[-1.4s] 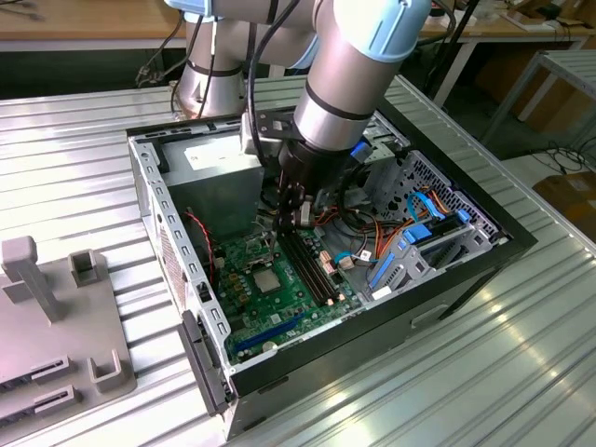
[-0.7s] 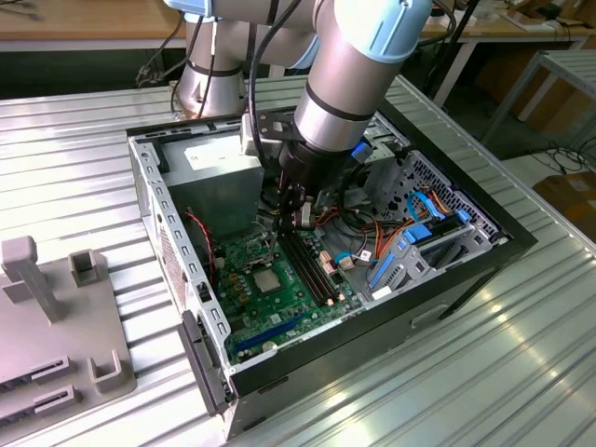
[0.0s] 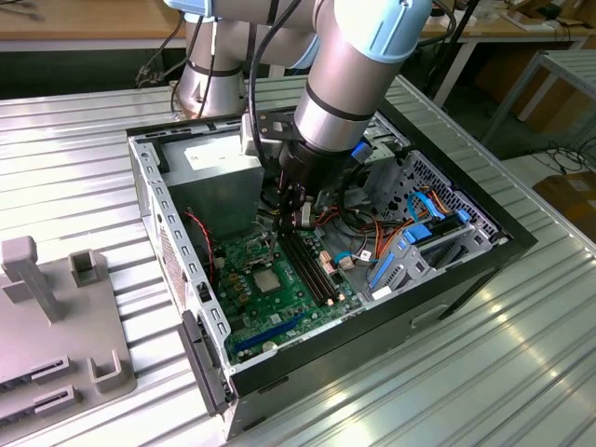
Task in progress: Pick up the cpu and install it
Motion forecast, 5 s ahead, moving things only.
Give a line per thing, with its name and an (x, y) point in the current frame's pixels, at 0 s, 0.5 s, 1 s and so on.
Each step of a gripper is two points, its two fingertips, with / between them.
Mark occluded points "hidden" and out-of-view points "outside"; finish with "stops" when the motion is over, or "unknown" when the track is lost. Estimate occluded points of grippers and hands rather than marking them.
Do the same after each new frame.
metal CPU socket load plate: (259, 249) (259, 250) (260, 258) (264, 274) (265, 280) stops
gripper: (281, 229)/(281, 230) (282, 232)/(282, 233) (284, 235)/(284, 236) (284, 236)/(284, 237) (284, 236)/(284, 237) (284, 236)/(285, 237) (287, 236)/(287, 236) (293, 234)/(293, 234) stops

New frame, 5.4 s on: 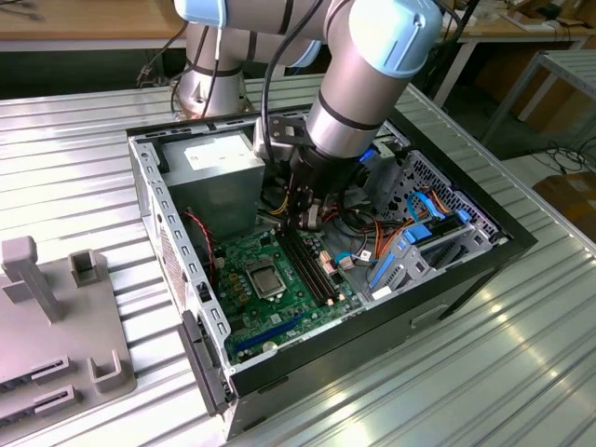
gripper: (288, 228)/(288, 228) (286, 225)/(286, 225) (284, 225)/(284, 225) (282, 224)/(282, 225) (280, 225)/(280, 225) (280, 226)/(280, 227) (280, 230)/(280, 230) (280, 231)/(280, 232) (281, 234)/(281, 235) stops

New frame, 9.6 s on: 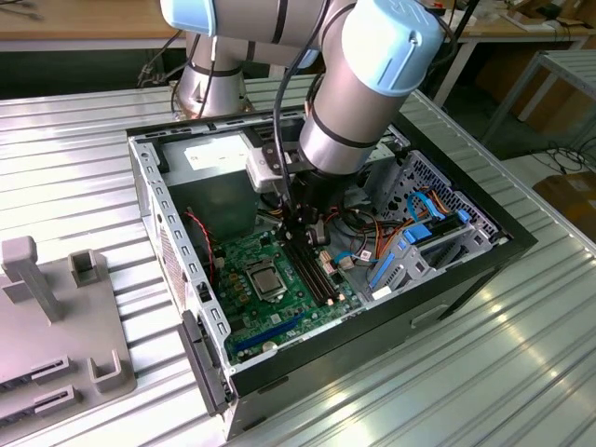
gripper: (285, 239)/(285, 240) (284, 240)/(284, 241) (283, 240)/(284, 241) (282, 241)/(282, 241) (282, 243)/(282, 243) (283, 245)/(284, 245) (285, 247)/(285, 248) (286, 249)/(286, 249) stops

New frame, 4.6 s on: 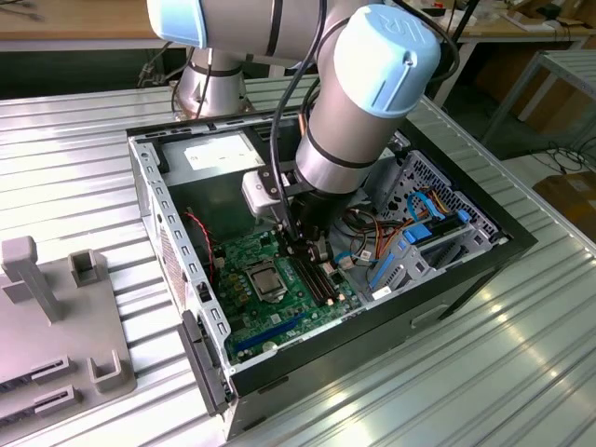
thin metal socket lever: (279, 258) (279, 258) (279, 258) (280, 260) (281, 262) (282, 264) (283, 266) (283, 267) stops
gripper: (287, 252)/(287, 253) (287, 253)/(287, 253) (287, 253)/(287, 253) (286, 255)/(286, 256) (287, 260)/(287, 260) (288, 264)/(288, 264) (289, 268)/(289, 268) (290, 271)/(290, 271) stops

